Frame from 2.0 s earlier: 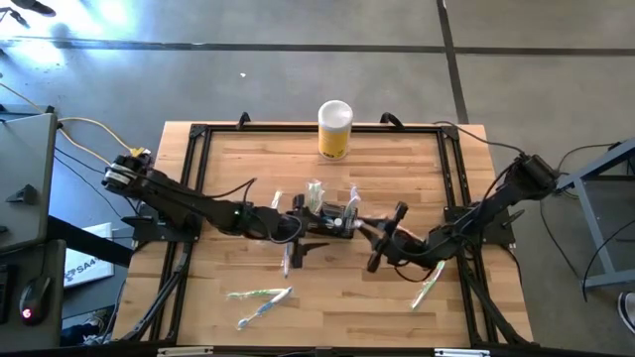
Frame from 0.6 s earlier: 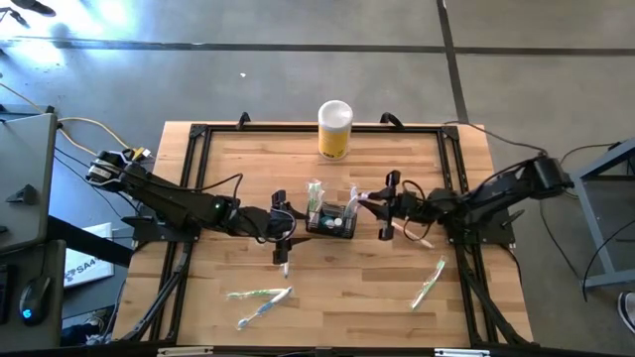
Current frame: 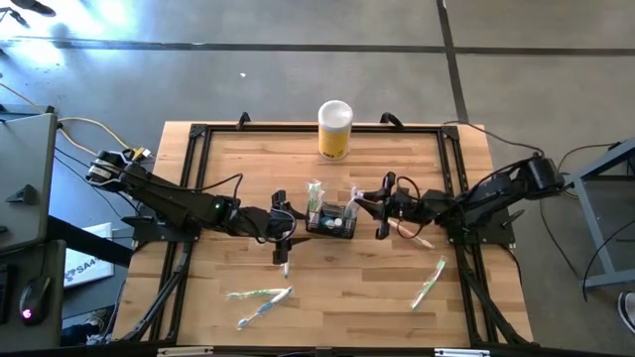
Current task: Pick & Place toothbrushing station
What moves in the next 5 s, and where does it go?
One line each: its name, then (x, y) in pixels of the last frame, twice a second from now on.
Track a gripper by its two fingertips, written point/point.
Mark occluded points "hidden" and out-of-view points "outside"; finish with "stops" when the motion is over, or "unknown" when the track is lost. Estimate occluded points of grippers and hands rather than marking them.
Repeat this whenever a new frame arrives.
robot's left gripper: (309, 218)/(311, 237) (310, 218)/(311, 237) (308, 219)/(310, 238) (308, 219)/(310, 238) (307, 220)/(308, 239) (286, 221)/(291, 237) (264, 199)/(275, 211) (263, 204)/(273, 215) (263, 207)/(272, 217) (264, 209)/(265, 210) (264, 209)/(264, 210)
robot's right gripper: (355, 199)/(355, 196) (350, 200)/(351, 197) (348, 203)/(349, 199) (347, 208)/(348, 203) (347, 213)/(351, 199) (358, 213)/(366, 196) stops

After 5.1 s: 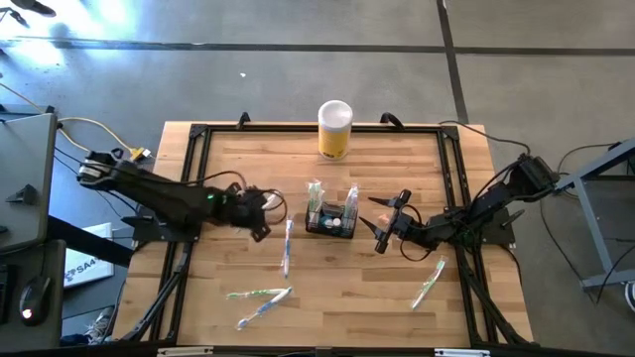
white and teal wrapped toothbrush: (261, 209) (284, 233) (304, 239) (313, 234) (317, 230) (320, 226) (323, 227) (330, 225) (337, 222) (344, 219) (350, 216)
robot's left gripper: (263, 209)/(263, 210) (286, 242)/(286, 243) (314, 233)/(314, 233) (317, 231)/(317, 231) (317, 228)/(317, 229) (321, 223)/(321, 224) (322, 227)/(323, 234) (316, 225)/(320, 242) (306, 226)/(310, 243) (298, 225)/(302, 241) (295, 226)/(299, 242)
robot's right gripper: (360, 217)/(368, 199) (357, 249)/(356, 228) (341, 247)/(343, 225) (333, 241)/(334, 219) (329, 234)/(329, 214) (325, 228)/(325, 220) (325, 228)/(325, 227) (337, 235)/(337, 234) (372, 232)/(372, 230) (357, 221)/(358, 220) (349, 221)/(349, 220)

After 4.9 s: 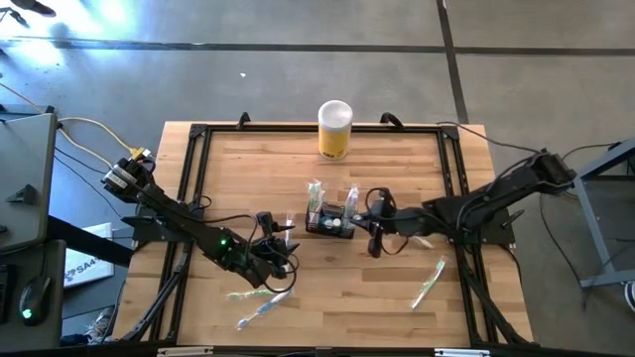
pink wrapped toothbrush: (407, 232) (407, 232) (407, 232) (407, 232) (407, 232) (407, 232) (406, 233) (405, 234) (408, 222) (394, 218) (354, 230)
robot's right gripper: (350, 220)/(350, 220) (348, 213)/(349, 212) (347, 223)/(350, 211) (355, 210)/(361, 196) (375, 227)/(379, 212) (401, 228)/(408, 217) (408, 234)/(416, 225) (408, 239)/(413, 231) (418, 227)/(419, 226) (402, 215)/(403, 214) (352, 241)/(352, 240)

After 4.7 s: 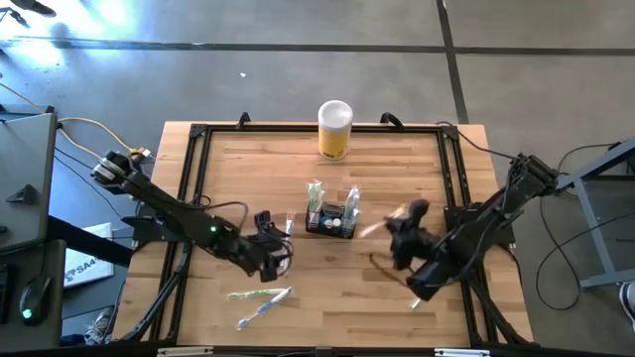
pink wrapped toothbrush: (383, 221) (335, 235) (310, 241) (303, 239) (306, 235) (303, 231) (291, 244) (288, 253) (293, 253) (300, 257) (322, 253)
robot's left gripper: (291, 235)/(293, 252) (292, 247)/(290, 264) (294, 242)/(293, 259) (300, 249)/(299, 265) (305, 249)/(304, 258) (305, 247)/(305, 248) (297, 244)/(297, 245) (293, 253)/(293, 254) (299, 248)/(299, 249) (299, 247)/(299, 251) (297, 245)/(297, 261)
robot's right gripper: (385, 219)/(385, 218) (335, 240)/(335, 239) (309, 235)/(308, 234) (304, 229)/(303, 229) (305, 229)/(304, 229) (307, 247)/(307, 243) (309, 255)/(313, 244) (302, 262)/(306, 247) (299, 259)/(302, 245) (301, 257)/(301, 256) (318, 257)/(318, 256)

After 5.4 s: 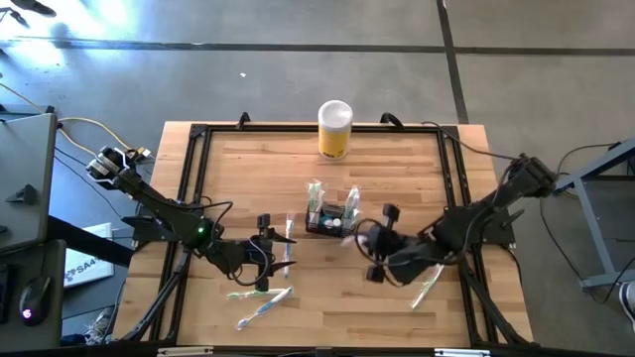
pink wrapped toothbrush: (357, 237) (352, 219) (348, 209) stops
blue wrapped toothbrush: (288, 246) (288, 246) (288, 246) (288, 246) (288, 246) (288, 246) (288, 246) (286, 245) (284, 243) (281, 238) (278, 234)
robot's left gripper: (296, 243)/(296, 262) (295, 243)/(295, 261) (293, 242)/(294, 260) (292, 242)/(293, 260) (291, 245)/(291, 263) (281, 244)/(283, 260) (283, 229)/(290, 240) (280, 231)/(288, 241) (280, 231)/(281, 232) stops
robot's right gripper: (351, 239)/(352, 238) (349, 217)/(350, 216) (343, 224)/(343, 223) (344, 225)/(346, 221) (343, 230)/(348, 214) (343, 232)/(349, 215) (346, 249)/(349, 231) stops

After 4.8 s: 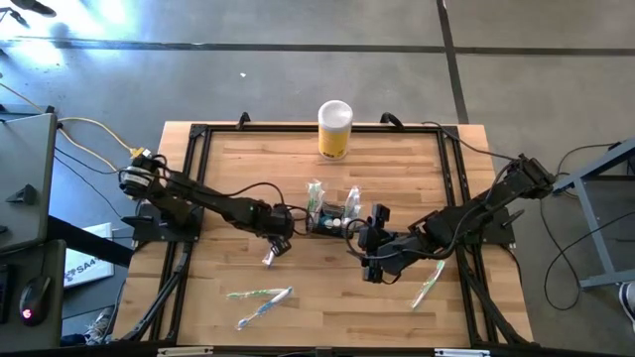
blue wrapped toothbrush: (280, 236) (278, 231) (281, 227) (299, 219) (317, 208) (323, 207) (326, 205) stops
robot's left gripper: (279, 230)/(279, 230) (281, 228)/(281, 228) (282, 223)/(282, 223) (296, 219)/(296, 219) (322, 200)/(322, 200) (320, 202)/(320, 202) (319, 206)/(319, 206) (322, 206)/(323, 213) (331, 190)/(336, 206) stops

